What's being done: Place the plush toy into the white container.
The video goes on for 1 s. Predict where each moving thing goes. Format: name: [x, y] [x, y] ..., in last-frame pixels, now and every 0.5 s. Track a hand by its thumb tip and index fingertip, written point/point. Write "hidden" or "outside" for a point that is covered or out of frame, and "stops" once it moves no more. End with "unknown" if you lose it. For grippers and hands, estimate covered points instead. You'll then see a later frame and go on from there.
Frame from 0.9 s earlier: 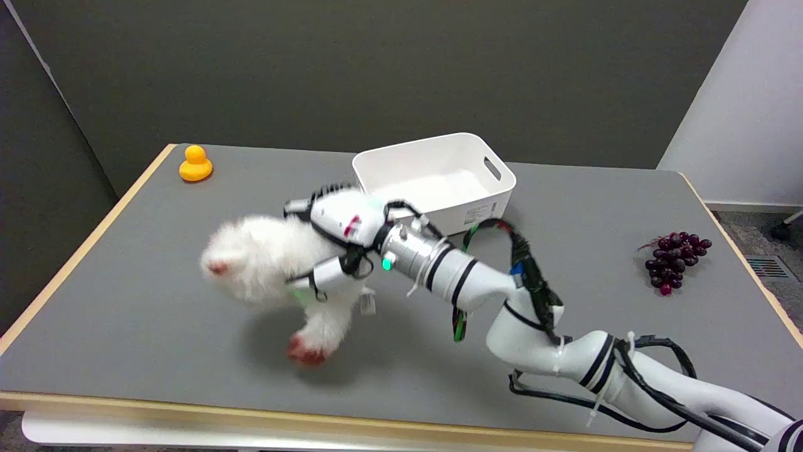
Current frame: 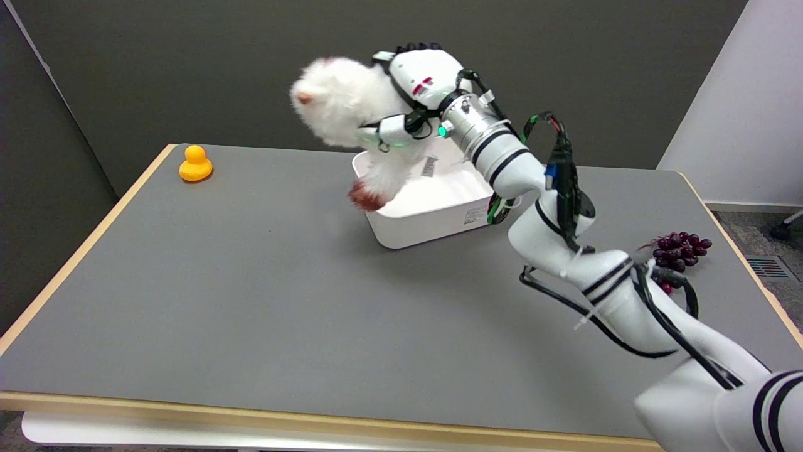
white fluffy plush toy: [373, 126] [418, 134] [425, 173]
white five-fingered robot hand: [359, 136]/[375, 64] [412, 136]/[430, 87] [433, 114]/[452, 70]

